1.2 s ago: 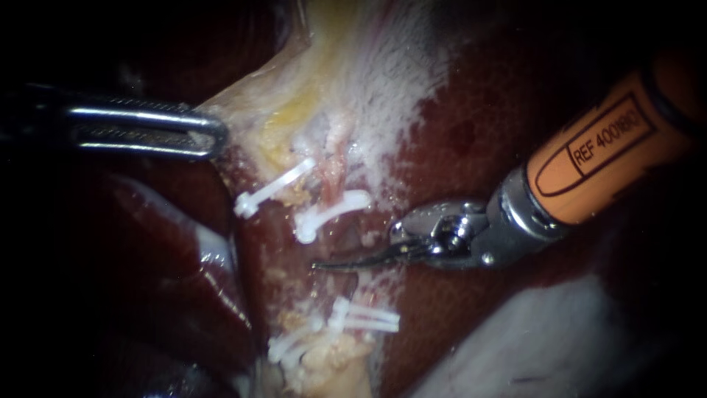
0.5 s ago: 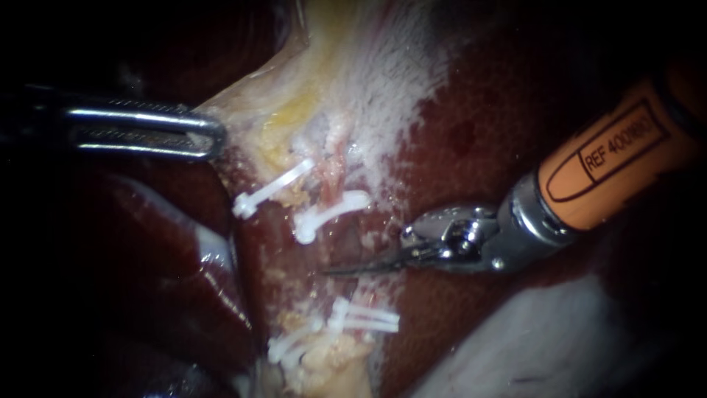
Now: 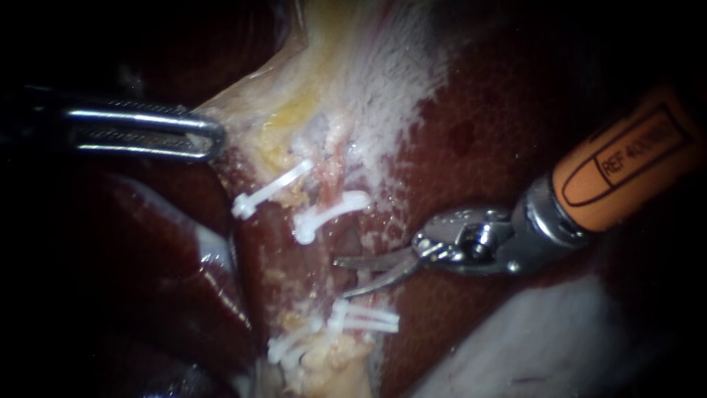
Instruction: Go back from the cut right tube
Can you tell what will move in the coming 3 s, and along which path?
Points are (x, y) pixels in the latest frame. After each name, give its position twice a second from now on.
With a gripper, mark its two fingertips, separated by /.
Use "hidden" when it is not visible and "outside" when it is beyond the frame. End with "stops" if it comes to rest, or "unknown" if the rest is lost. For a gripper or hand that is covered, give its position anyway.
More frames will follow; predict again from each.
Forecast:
pale gallbladder with clipped tube ends: (307, 108) (307, 108) (306, 106) (312, 109) (324, 115) (327, 116) (329, 117)
left gripper: (223, 135)/(219, 153) (223, 134)/(219, 151) (223, 127)/(218, 146) (241, 136)/(235, 154) (271, 156)/(265, 174) (279, 163)/(273, 179) (284, 167)/(278, 182)
right gripper (scissors): (335, 261)/(342, 296) (393, 237)/(411, 285) (420, 205)/(443, 267) (424, 196)/(445, 263) (429, 201)/(445, 269) stops

